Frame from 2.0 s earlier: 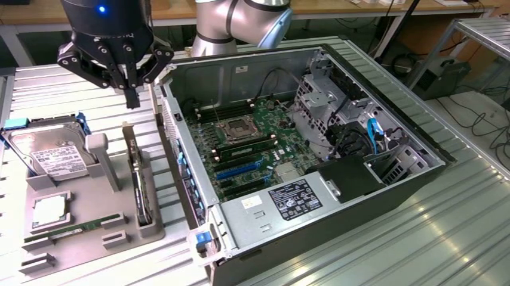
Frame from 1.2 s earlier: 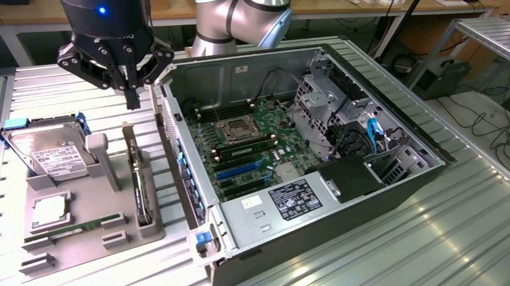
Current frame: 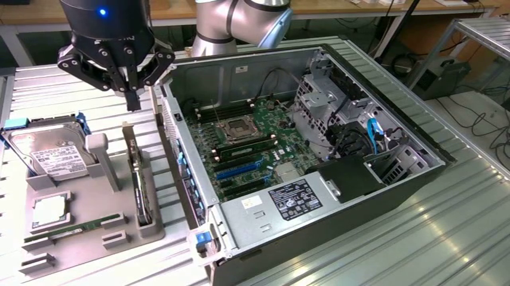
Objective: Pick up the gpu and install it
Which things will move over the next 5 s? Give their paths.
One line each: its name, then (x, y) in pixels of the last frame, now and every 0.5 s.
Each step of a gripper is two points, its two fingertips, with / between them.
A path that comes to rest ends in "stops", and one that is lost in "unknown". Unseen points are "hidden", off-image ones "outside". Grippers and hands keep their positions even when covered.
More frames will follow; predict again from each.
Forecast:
gripper: (135, 107)/(135, 107) (136, 108)/(135, 108) (136, 108)/(135, 108) (136, 109)/(136, 109) (136, 110)/(136, 110) (136, 111)/(136, 111) (137, 112)/(136, 112) (137, 113)/(137, 113) (138, 118)/(138, 118) (142, 132)/(142, 132) (144, 138)/(143, 138)

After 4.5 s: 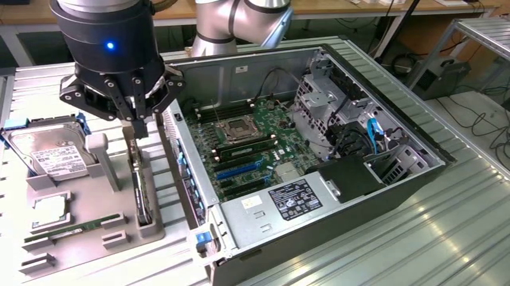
gripper: (142, 132)/(142, 132) (144, 138)/(143, 138) (144, 141)/(144, 141) (145, 143)/(145, 143) (145, 143)/(145, 143) (145, 143)/(145, 143) (147, 143)/(143, 144) (154, 141)/(135, 145) (155, 141)/(134, 145) stops

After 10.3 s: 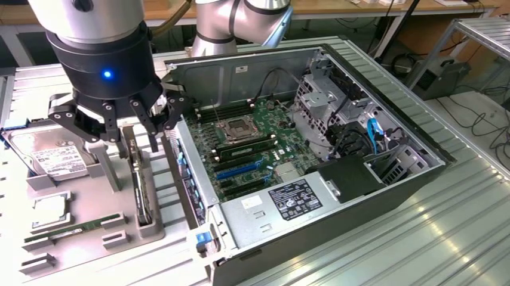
gripper: (154, 148)/(127, 153) (154, 149)/(127, 154) (154, 149)/(127, 155) (153, 150)/(126, 155) (153, 151)/(126, 156) (152, 152)/(125, 157) (150, 153)/(124, 158) (149, 154)/(122, 159) (148, 155)/(121, 160) stops

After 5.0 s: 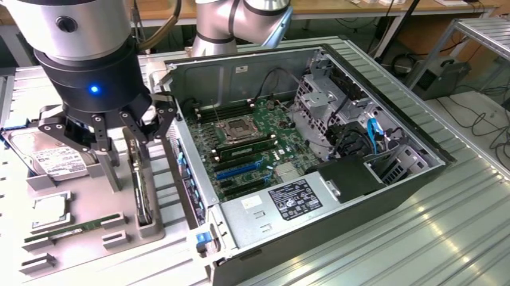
gripper: (145, 156)/(119, 162) (144, 157)/(117, 162) (143, 158)/(116, 164) (142, 159)/(116, 165) (142, 160)/(116, 166) (142, 161)/(115, 167) (142, 162)/(115, 168) stops

